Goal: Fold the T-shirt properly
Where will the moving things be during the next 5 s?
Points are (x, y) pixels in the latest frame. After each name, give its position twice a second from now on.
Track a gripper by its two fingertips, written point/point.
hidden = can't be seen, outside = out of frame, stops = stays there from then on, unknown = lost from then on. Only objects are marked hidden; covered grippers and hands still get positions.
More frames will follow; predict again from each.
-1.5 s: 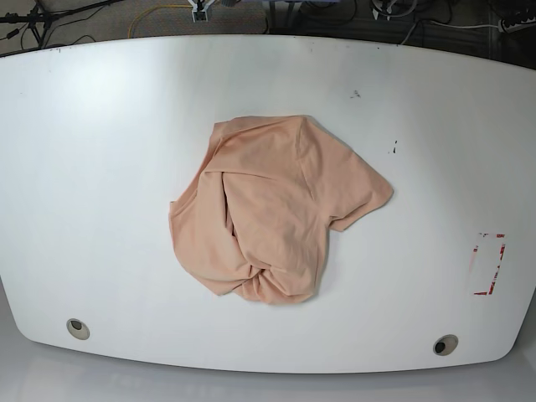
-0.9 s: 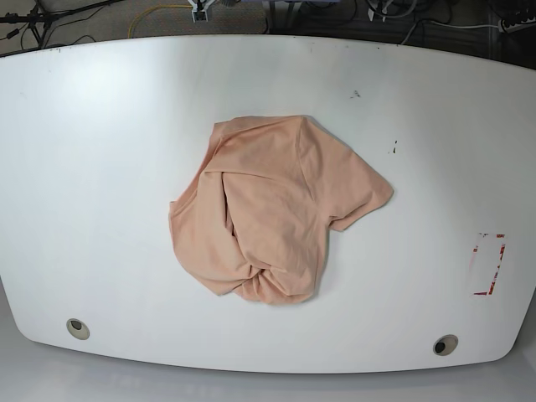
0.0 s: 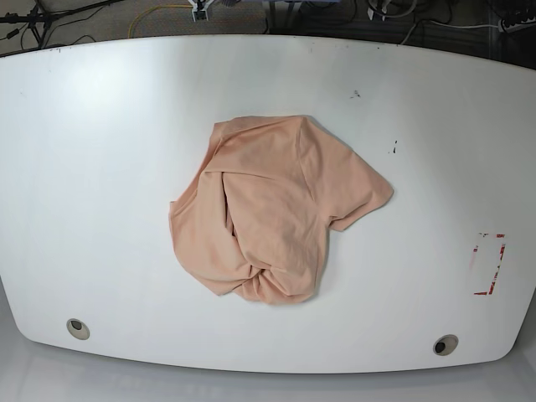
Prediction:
robot's left gripper: outside outside outside outside outside outside outside (447, 1)/outside (454, 2)/outside (455, 4)/(425, 1) (458, 20)/(427, 16)
robot's right gripper: outside outside outside outside outside outside outside outside (170, 4)/(165, 5) (173, 11)/(168, 12) (172, 22)/(168, 23)

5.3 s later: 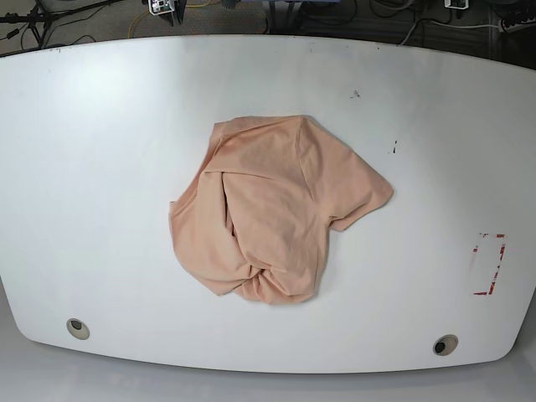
robot's left gripper: (459, 24)/(427, 20) (465, 39)/(433, 36) (468, 59)/(435, 56) (470, 77)/(437, 75) (473, 81)/(435, 79) (472, 90)/(435, 88) (472, 91)/(436, 90) (471, 93)/(435, 91) (472, 96)/(435, 95) (472, 96)/(435, 95) (471, 102)/(434, 101)
robot's right gripper: (175, 25)/(170, 26) (174, 29)/(169, 30) (174, 51)/(169, 51) (171, 78)/(167, 78) (179, 88)/(158, 90) (181, 102)/(156, 104) (181, 126)/(156, 128) (186, 140)/(160, 141) (185, 151)/(160, 151) (186, 175)/(161, 176) (194, 168)/(169, 171)

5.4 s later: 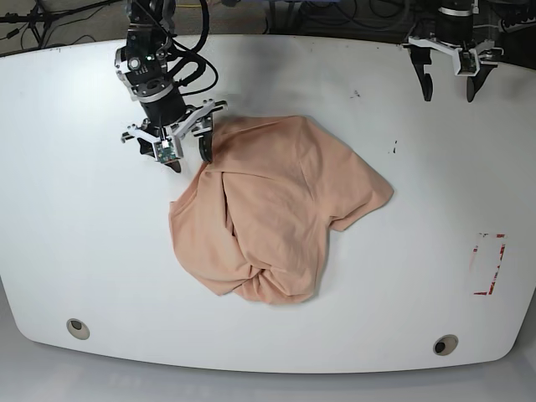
robot's left gripper: (469, 105)/(432, 104) (475, 107)/(437, 107) (476, 109)/(438, 109) (472, 113)/(434, 113) (478, 117)/(439, 118) (475, 118)/(436, 118) (476, 121)/(437, 122) stops
robot's right gripper: (207, 165)/(181, 171) (225, 203)/(198, 210) (227, 207)/(197, 216) (228, 215)/(196, 224) (251, 213)/(235, 219) (244, 201)/(221, 208) (240, 199)/(221, 205) (246, 219)/(223, 227) (246, 216)/(222, 223) (243, 215)/(228, 220) (232, 219)/(231, 219)

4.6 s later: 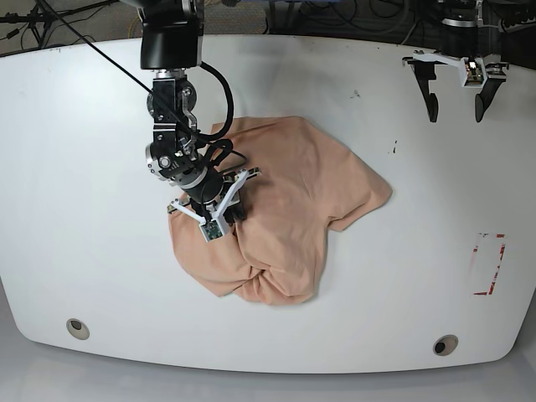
peach T-shirt: (270, 206) (262, 207) (260, 204) (258, 201) (253, 200) (249, 200) stops
robot's left gripper: (478, 124)/(438, 124) (479, 125)/(439, 125) (478, 127)/(438, 128) (453, 140)/(412, 139) (444, 147)/(404, 146) (422, 154)/(381, 149) (390, 164)/(350, 156) (382, 173)/(342, 165) (365, 190)/(325, 181) (360, 186)/(321, 178) (352, 186)/(317, 179)
robot's right gripper: (241, 219)/(233, 221) (230, 221)/(228, 221) (230, 213)/(229, 213) (226, 214)/(225, 214) (219, 215)/(218, 216) (214, 223)/(213, 224) (217, 232)/(216, 233) stops

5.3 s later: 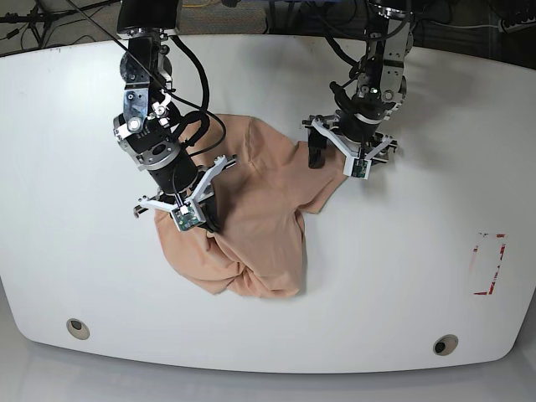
peach T-shirt: (246, 202) (246, 202) (245, 202) (245, 203) (253, 198) (268, 197) (285, 208) (292, 207) (299, 206) (300, 205) (304, 206)
robot's left gripper: (348, 180)/(315, 173) (345, 183)/(313, 176) (337, 182)/(324, 179) (334, 181)/(332, 180) (359, 179)/(357, 179) (383, 188)/(381, 187) (405, 225)/(403, 225) (417, 229)/(415, 229) (427, 222)/(425, 222) (411, 220)/(410, 220) (422, 223)/(421, 223)
robot's right gripper: (215, 230)/(213, 230) (215, 230)/(214, 230) (215, 230)/(214, 230) (210, 231)/(209, 231) (180, 241)/(180, 241) (149, 256)/(148, 256) (132, 292)/(132, 292) (141, 288)/(135, 289) (160, 260)/(127, 262) (180, 242)/(148, 244) (212, 248)/(180, 254)

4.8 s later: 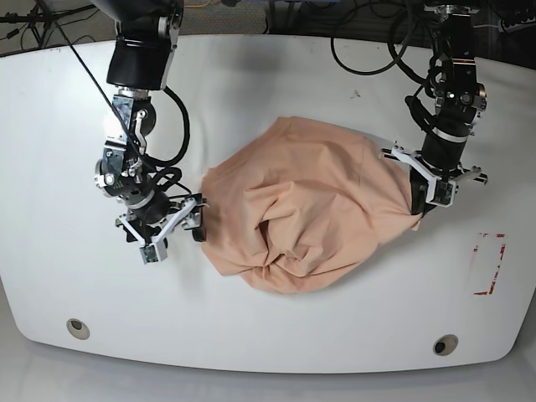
peach T-shirt: (303, 205) (306, 208) (321, 206) (331, 203) (332, 199) (334, 195) (335, 193) (335, 193) (336, 193) stops
robot's left gripper: (420, 222)/(419, 221) (433, 225)/(431, 225) (461, 225)/(460, 225) (465, 224)/(444, 222) (460, 225)/(442, 224) (467, 220)/(443, 218) (471, 215)/(442, 213) (474, 217)/(437, 214) (468, 213)/(432, 209) (477, 215)/(445, 213) (474, 214)/(438, 212)
robot's right gripper: (200, 242)/(167, 246) (213, 261)/(180, 267) (193, 276)/(161, 277) (201, 274)/(170, 275) (194, 266)/(164, 267) (213, 224)/(187, 226) (225, 246)/(198, 248) (230, 239)/(205, 240) (238, 233)/(215, 235) (244, 223)/(232, 224) (246, 221)/(244, 221)

